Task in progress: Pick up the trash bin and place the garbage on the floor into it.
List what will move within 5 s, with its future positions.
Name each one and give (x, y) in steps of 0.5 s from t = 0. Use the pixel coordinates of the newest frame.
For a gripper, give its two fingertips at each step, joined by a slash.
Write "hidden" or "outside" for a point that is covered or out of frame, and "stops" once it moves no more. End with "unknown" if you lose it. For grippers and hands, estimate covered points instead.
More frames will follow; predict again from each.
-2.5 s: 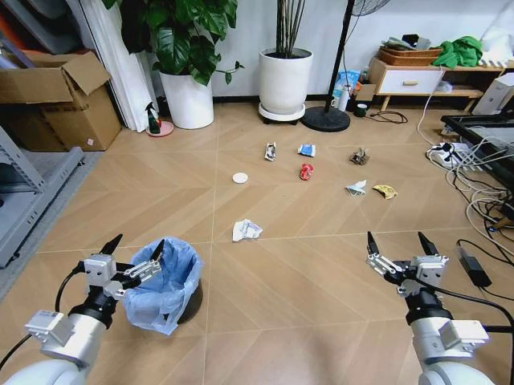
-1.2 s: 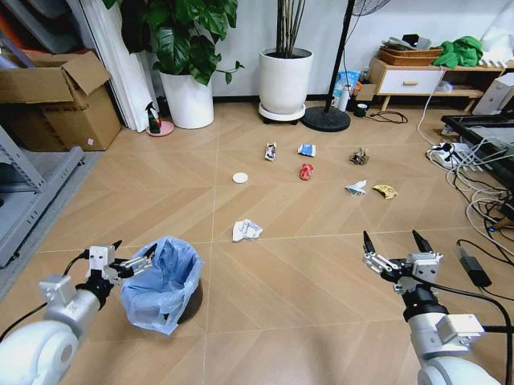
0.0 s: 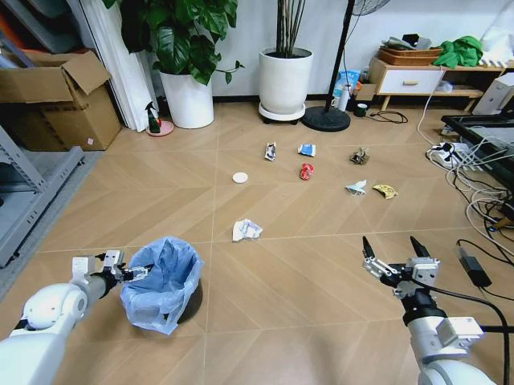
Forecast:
trash bin with blue liner: (163, 285) (163, 285) (162, 285) (161, 286) (148, 275) (132, 276) (127, 274) (133, 277) (140, 278) (145, 277) (149, 273)
crumpled white paper: (247, 230) (247, 230) (247, 230) (247, 230) (247, 230) (247, 230) (247, 234) (247, 253) (247, 265) stops
round white cup lid: (240, 178) (240, 178) (240, 178) (240, 178) (240, 178) (240, 178) (240, 180) (240, 191) (240, 198) stops
crushed red soda can: (306, 172) (306, 172) (306, 172) (306, 172) (306, 172) (306, 172) (307, 174) (311, 184) (313, 191) stops
robot's left gripper: (127, 266)/(152, 267) (128, 269)/(148, 269) (138, 269)/(143, 269) (137, 269)/(138, 269) (124, 259)/(124, 259) (103, 260)/(103, 260) (95, 259)/(95, 259) (106, 262)/(106, 262) (112, 262)/(112, 262) (114, 262)/(115, 262) (119, 255)/(119, 255)
robot's right gripper: (408, 238)/(367, 239) (409, 239)/(368, 240) (410, 239)/(369, 240) (411, 238)/(370, 238) (410, 232)/(369, 233) (406, 227)/(365, 230) (401, 228)/(361, 233) (399, 230)/(358, 236) (393, 233)/(354, 239) (386, 225)/(349, 231) (346, 231)/(319, 242)

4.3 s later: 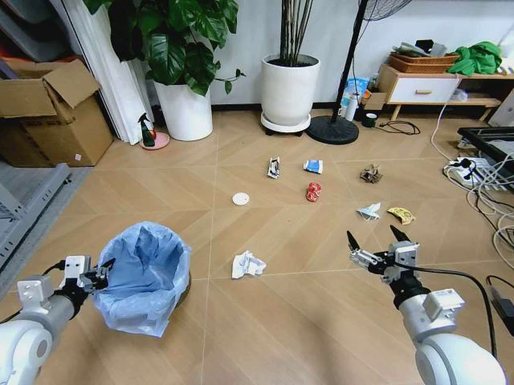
trash bin with blue liner: (143, 278) (147, 274) (147, 271) (146, 269) (147, 269) (148, 269) (150, 269) (152, 271) (153, 274) (154, 275) (154, 269)
crumpled white paper: (247, 265) (247, 265) (247, 265) (247, 265) (247, 265) (247, 265) (246, 262) (240, 245) (233, 219) (219, 201) (182, 211)
robot's left gripper: (113, 262)/(113, 262) (119, 260)/(119, 260) (115, 254)/(115, 254) (115, 253)/(115, 253) (117, 251)/(117, 251) (118, 251)/(119, 251) (121, 251)/(121, 251) (122, 251)/(122, 251) (123, 254)/(123, 254) (127, 258)/(127, 258) (127, 247)/(127, 247)
robot's right gripper: (389, 228)/(351, 234) (373, 223)/(340, 230) (309, 237)/(286, 249) (258, 244)/(239, 257) (258, 252)/(240, 263) (259, 257)/(241, 268) (256, 261)/(246, 266) (254, 261)/(254, 261) (253, 239)/(253, 239) (225, 190)/(225, 190) (155, 206)/(154, 206)

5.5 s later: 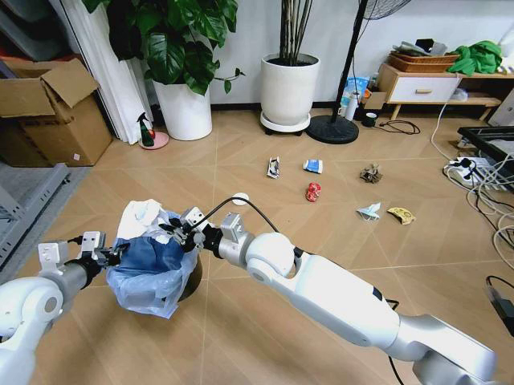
crumpled white paper: (145, 221) (162, 257) (169, 270) (171, 272) (172, 274) (173, 274) (173, 275) (174, 276) (174, 277) (167, 276) (165, 275)
round white cup lid: (240, 199) (240, 199) (240, 199) (240, 199) (240, 199) (241, 208) (241, 227) (242, 251) (241, 276) (240, 299) (241, 301)
crushed red soda can: (313, 192) (313, 192) (313, 192) (313, 192) (314, 193) (316, 201) (322, 219) (329, 241) (336, 265) (342, 287) hidden
robot's right gripper: (164, 222)/(160, 226) (169, 215)/(151, 234) (206, 183)/(179, 201) (296, 199)/(271, 208) (331, 210)/(305, 216) (327, 211)/(301, 218) (328, 213)/(301, 219) (327, 213)/(301, 220) (326, 214)/(299, 221) (316, 220)/(292, 230) (282, 251)/(264, 266)

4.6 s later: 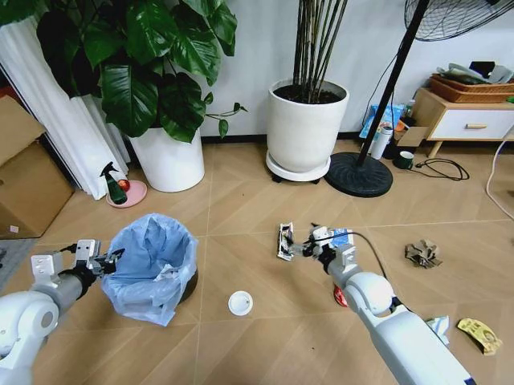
robot's right gripper: (311, 223)/(287, 234) (274, 255)/(258, 272) (250, 268)/(237, 287) (256, 277)/(243, 297) (256, 279)/(243, 298) (255, 282)/(242, 301) (254, 282)/(241, 301) (250, 283)/(236, 301) (248, 284)/(238, 297) (245, 289)/(242, 293) (245, 291)/(245, 291)

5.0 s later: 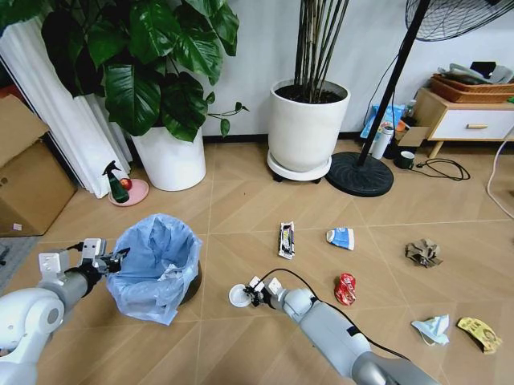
trash bin with blue liner: (154, 268) (156, 269) (163, 268) (170, 268) stops
crumpled white paper: (171, 275) (172, 276) (178, 275) (185, 274) stops
round white cup lid: (240, 296) (243, 277) (219, 260) (195, 242) (177, 231) (181, 241) (185, 252) (188, 260) stops
robot's left gripper: (128, 251)/(128, 251) (130, 251)/(130, 251) (134, 256)/(135, 256) (145, 254)/(145, 254) (152, 245)/(152, 245) (151, 245)/(151, 245) (148, 244)/(148, 244) stops
robot's right gripper: (245, 291)/(245, 291) (246, 269)/(246, 269) (242, 211)/(242, 211) (199, 194)/(199, 194) (180, 223)/(180, 223) (182, 220)/(171, 232) (208, 196)/(185, 216) (295, 201)/(270, 210) (356, 244)/(331, 248) (358, 273)/(333, 275) (355, 284)/(331, 285)

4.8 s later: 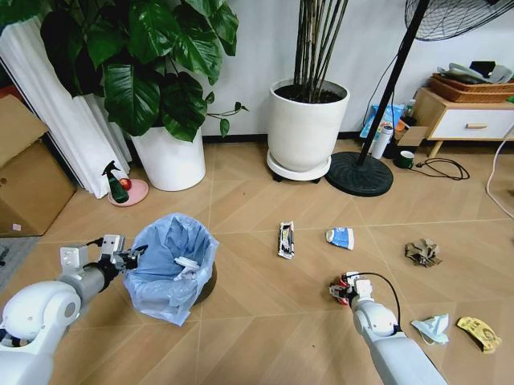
crushed red soda can: (345, 289) (344, 289) (343, 289) (337, 267) (305, 228) (254, 202) (194, 219) (182, 238) (183, 257) (182, 273) (181, 275)
robot's right gripper: (357, 281)/(332, 282) (350, 287)/(331, 288) (345, 288)/(336, 288) (342, 271)/(335, 271) (304, 218)/(296, 218) (239, 189)/(231, 191) (181, 217)/(173, 222) (182, 232)/(165, 243) (213, 206)/(186, 220) (291, 197)/(264, 203) (353, 231)/(323, 233)

